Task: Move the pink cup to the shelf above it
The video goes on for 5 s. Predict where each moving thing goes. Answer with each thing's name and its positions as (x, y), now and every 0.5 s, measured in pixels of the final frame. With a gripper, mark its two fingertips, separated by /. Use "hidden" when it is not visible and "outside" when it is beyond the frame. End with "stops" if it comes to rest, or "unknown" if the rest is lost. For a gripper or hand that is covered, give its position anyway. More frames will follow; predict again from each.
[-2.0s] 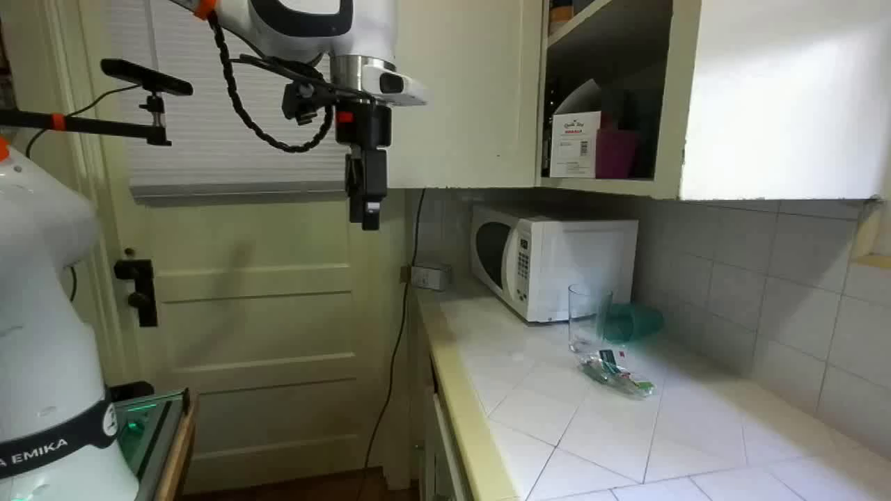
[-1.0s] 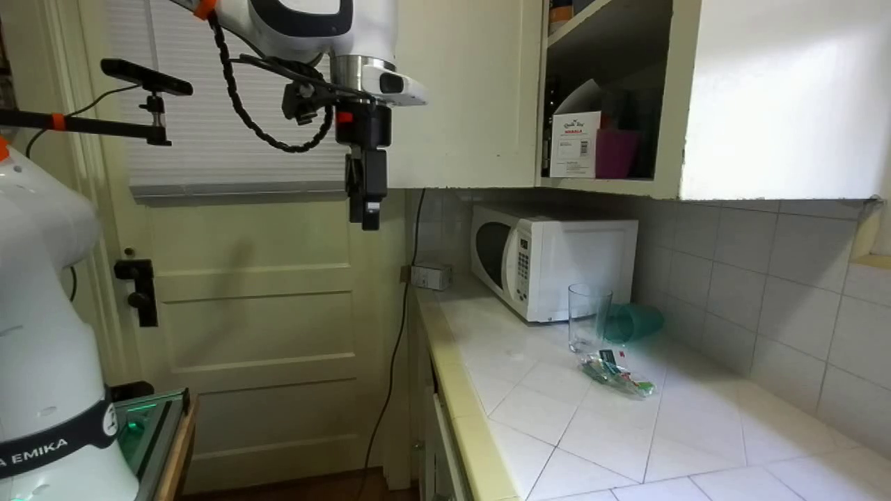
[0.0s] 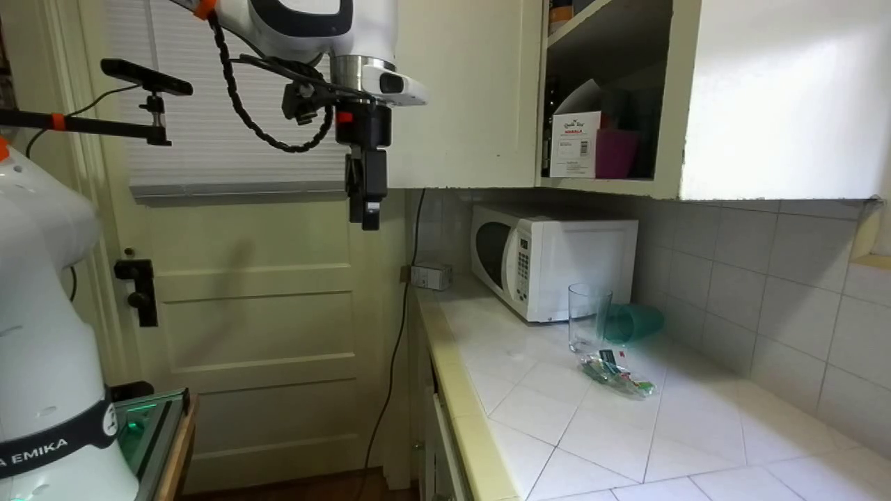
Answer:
gripper: (372, 231)/(358, 224) (376, 227)/(362, 223) (438, 175)/(415, 186) (502, 86)/(469, 109) (503, 84)/(470, 107) (512, 78)/(477, 103) (606, 44)/(549, 80) (602, 66)/(548, 93) (604, 64)/(549, 92) (598, 130)/(548, 141) (598, 153)/(554, 160)

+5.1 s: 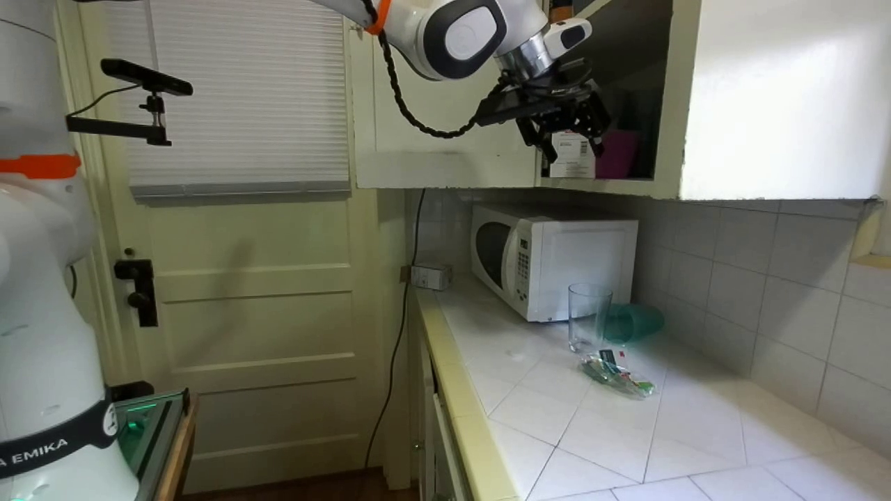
pink cup: (615, 153) (615, 153) (615, 153) (615, 153) (615, 153) (616, 153) (621, 153) (620, 136) (585, 124) (543, 49) (527, 2)
gripper: (600, 155)/(556, 161) (603, 153)/(559, 160) (609, 157)/(566, 160) (622, 159)/(579, 159) (634, 167)/(591, 166) (632, 170)/(597, 168) (640, 168)/(607, 170) (646, 146)/(610, 151) (609, 133)/(571, 142) (566, 50)/(524, 70) outside/(517, 4)

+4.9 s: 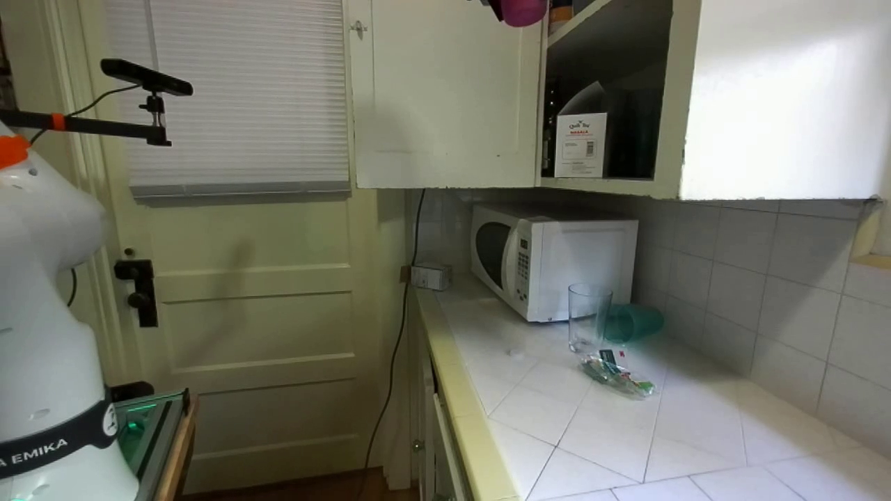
pink cup: (521, 3) (545, 0) hidden hidden hidden hidden hidden hidden hidden hidden hidden
gripper: outside/(508, 17) outside outside outside outside outside outside outside outside stops

